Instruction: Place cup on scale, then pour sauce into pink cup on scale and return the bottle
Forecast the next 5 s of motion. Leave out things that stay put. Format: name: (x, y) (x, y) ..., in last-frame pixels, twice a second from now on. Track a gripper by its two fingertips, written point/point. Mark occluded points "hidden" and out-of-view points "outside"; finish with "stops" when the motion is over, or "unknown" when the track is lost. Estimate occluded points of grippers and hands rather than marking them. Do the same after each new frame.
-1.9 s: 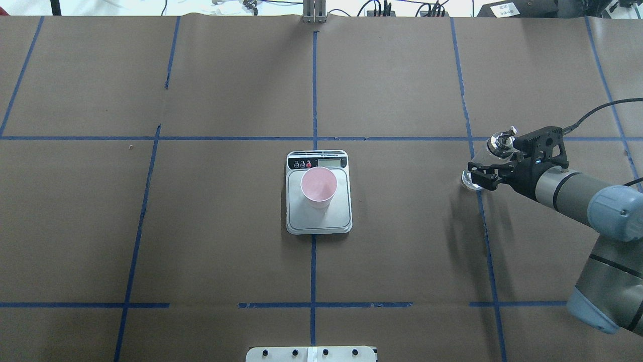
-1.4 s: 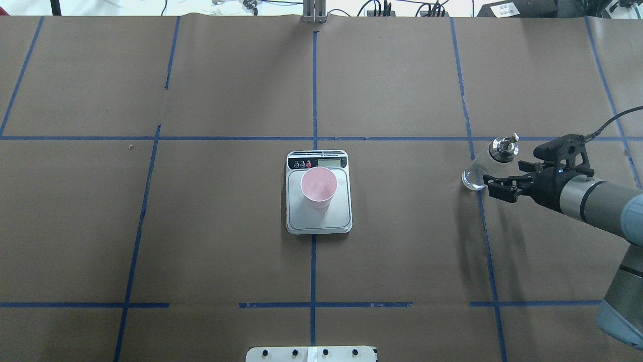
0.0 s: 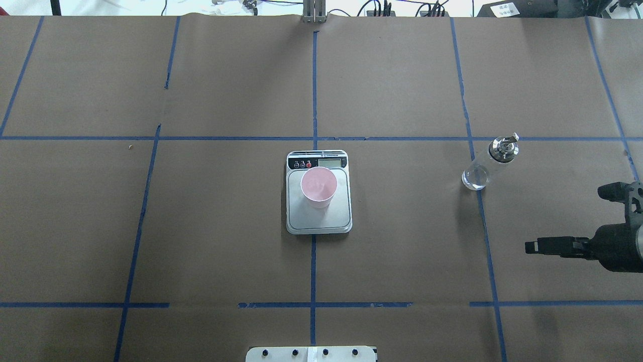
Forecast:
robot's right gripper: (526, 247)/(558, 251) (549, 261)/(584, 270) (561, 220)/(595, 237) (565, 151)/(598, 175) (602, 79)/(631, 106) outside outside outside outside outside outside

